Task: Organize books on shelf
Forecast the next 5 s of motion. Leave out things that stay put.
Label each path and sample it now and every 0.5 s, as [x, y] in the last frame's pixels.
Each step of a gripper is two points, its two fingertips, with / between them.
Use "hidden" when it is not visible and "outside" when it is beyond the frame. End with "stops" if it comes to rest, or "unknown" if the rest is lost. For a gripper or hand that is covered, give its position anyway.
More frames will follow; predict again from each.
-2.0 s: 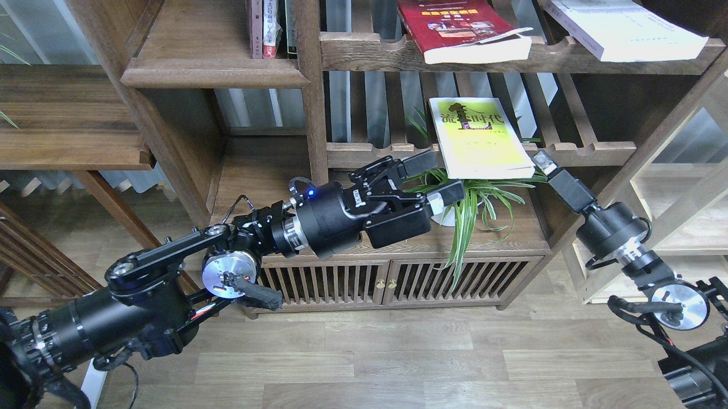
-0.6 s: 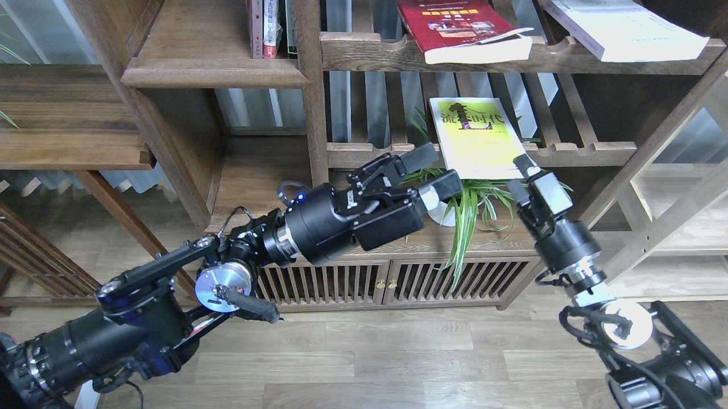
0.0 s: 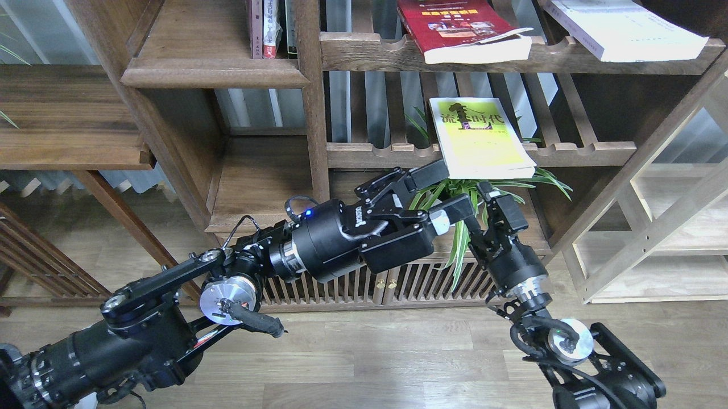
yellow-green book: [481, 137] [481, 137] [481, 137] [481, 137] [481, 137] [481, 137] [481, 137] [480, 136] [483, 130] [487, 121] [465, 139]
robot's left gripper: [453, 145]/[478, 216] [457, 140]/[483, 212] [451, 127]/[479, 200] [449, 126]/[478, 199] [446, 128]/[475, 200] [438, 120]/[469, 192] [433, 118]/[465, 190] [432, 120]/[464, 191] [413, 137]/[447, 202] [378, 138]/[417, 193] [347, 165]/[385, 208]
robot's right gripper: [490, 197]/[449, 208] [488, 179]/[447, 187] [494, 169]/[455, 176] [495, 169]/[457, 175] [494, 162]/[457, 167] [492, 160]/[466, 162] [487, 159]/[468, 161] [478, 158]/[473, 158] [479, 142]/[477, 143] [481, 138]/[478, 138] [473, 157]/[469, 158]

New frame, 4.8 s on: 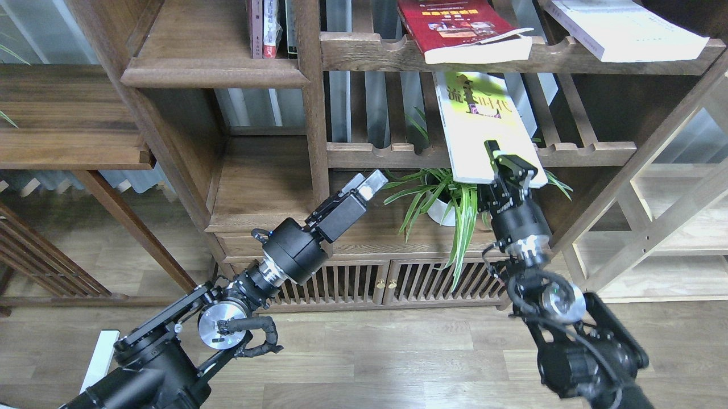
yellow-green book: [486, 125] [431, 162] [398, 188] [369, 211] [357, 220] [351, 222] [348, 220] [346, 217] [343, 218] [339, 215] [337, 214]
robot's left gripper: [354, 155]/[394, 201] [342, 173]/[379, 214] [331, 192]/[364, 234] [324, 183]/[357, 224] [321, 189]/[347, 219] [330, 194]/[351, 221] [337, 200]/[345, 210] [341, 203]/[341, 204] [338, 209]/[338, 210] [331, 212]/[331, 212] [331, 212]/[331, 212]
robot's right gripper: [481, 153]/[477, 153] [436, 186]/[429, 188] [401, 209]/[393, 212] [379, 229]/[371, 234] [368, 240]/[360, 245] [364, 240]/[356, 245] [357, 239]/[349, 245] [354, 241]/[346, 246] [373, 229]/[352, 242] [377, 221]/[359, 232] [371, 228]/[362, 233]

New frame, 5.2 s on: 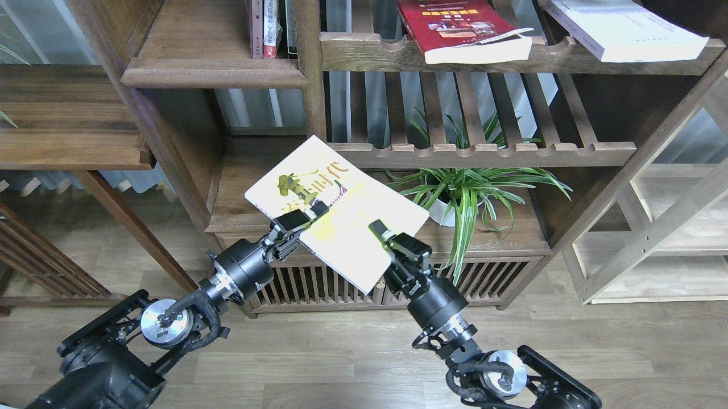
yellow-green book: [336, 214] [323, 214] [281, 198] [211, 142] [113, 76] [89, 47] [93, 25] [171, 21] [195, 12] [202, 8] [210, 8]
robot's left gripper: [329, 210]/[330, 211] [323, 208]/[324, 209] [286, 199]/[287, 199] [213, 132]/[213, 132] [89, 70]/[89, 70] [69, 28]/[69, 28] outside outside outside outside outside
robot's right gripper: [382, 222]/[358, 235] [399, 202]/[363, 221] [421, 187]/[384, 204] [421, 179]/[385, 197] [415, 186]/[379, 207] [413, 184]/[378, 206] [411, 188]/[376, 211] [439, 181]/[404, 205] [466, 199]/[431, 223] [467, 200]/[433, 223] [473, 196]/[438, 218]

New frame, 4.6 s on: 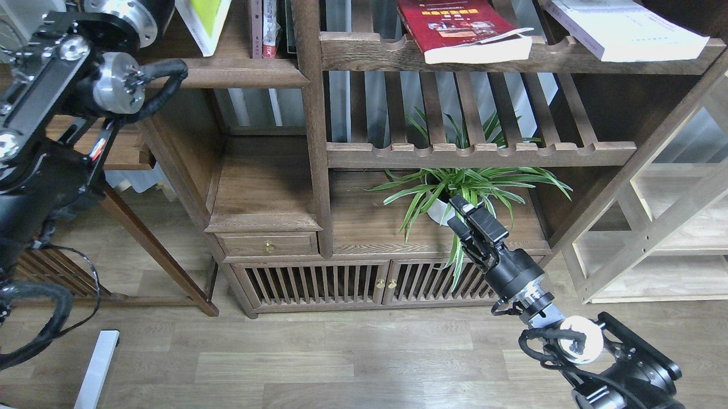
yellow-green book: [204, 8] [212, 8] [221, 9] [231, 14] [229, 16] stops
robot's right gripper: [470, 197]/[436, 220] [473, 196]/[438, 218] [475, 195]/[440, 217] [478, 194]/[443, 215] [479, 202]/[445, 223] [480, 206]/[445, 227] [478, 210]/[444, 231] [483, 212]/[448, 233] [482, 223]/[448, 245] [472, 220]/[437, 243] [497, 206]/[457, 227]

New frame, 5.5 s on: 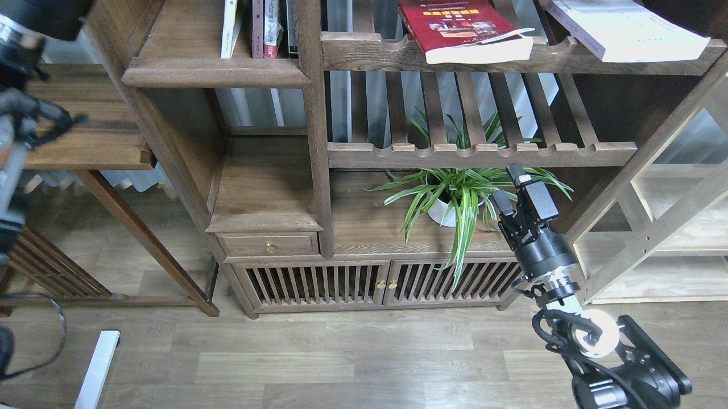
red book: [461, 24] [461, 24] [461, 24] [461, 24] [460, 24] [460, 26] [458, 25] [459, 21] [471, 17] [489, 17] [483, 22]
robot's left gripper: outside outside/[259, 18] [276, 61]/[332, 105] [289, 86]/[338, 128] [292, 96]/[339, 137] [290, 99]/[337, 140] [296, 103]/[342, 144] [296, 103]/[342, 144] [299, 105]/[344, 146] [304, 101]/[349, 144] [335, 73]/[377, 124]
robot's right gripper: [524, 174]/[478, 188] [507, 131]/[459, 146] [522, 82]/[469, 102] [516, 48]/[462, 70] [510, 31]/[457, 54] [496, 45]/[451, 69] [490, 41]/[458, 58] [482, 40]/[466, 48] [491, 31]/[488, 33] [504, 26]/[502, 27] [506, 27]/[504, 27]

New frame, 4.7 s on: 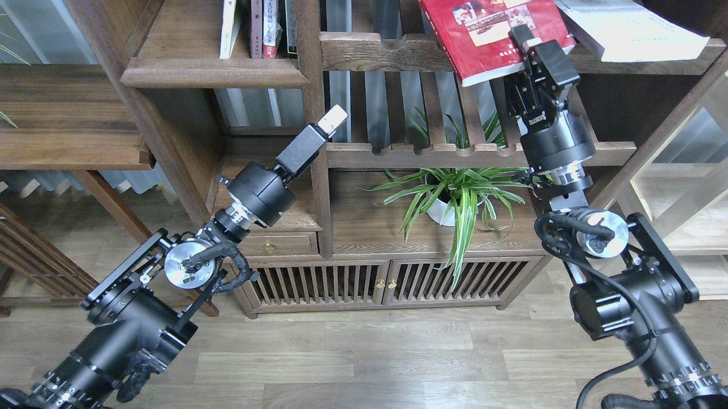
red book: [494, 24] [473, 21] [453, 19] [443, 24] [429, 35] [416, 44] [414, 45] [412, 47] [409, 50] [413, 52] [412, 57]
robot's left gripper: [322, 94]/[365, 141] [353, 51]/[395, 108] outside/[392, 43] outside/[393, 31] outside/[393, 28] outside/[398, 29] outside/[407, 44] [387, 0]/[406, 34] [400, 7]/[403, 12] [402, 10]/[403, 11] [406, 18]/[407, 20]
robot's right gripper: [508, 30]/[506, 30] [493, 28]/[491, 28] [463, 26]/[461, 26] [458, 29]/[456, 29] [439, 45]/[437, 46] [432, 56]/[429, 57] [431, 56]/[429, 57] [420, 61]/[418, 62] [420, 62]/[417, 63] [432, 57]/[414, 63] [446, 54]/[415, 63]

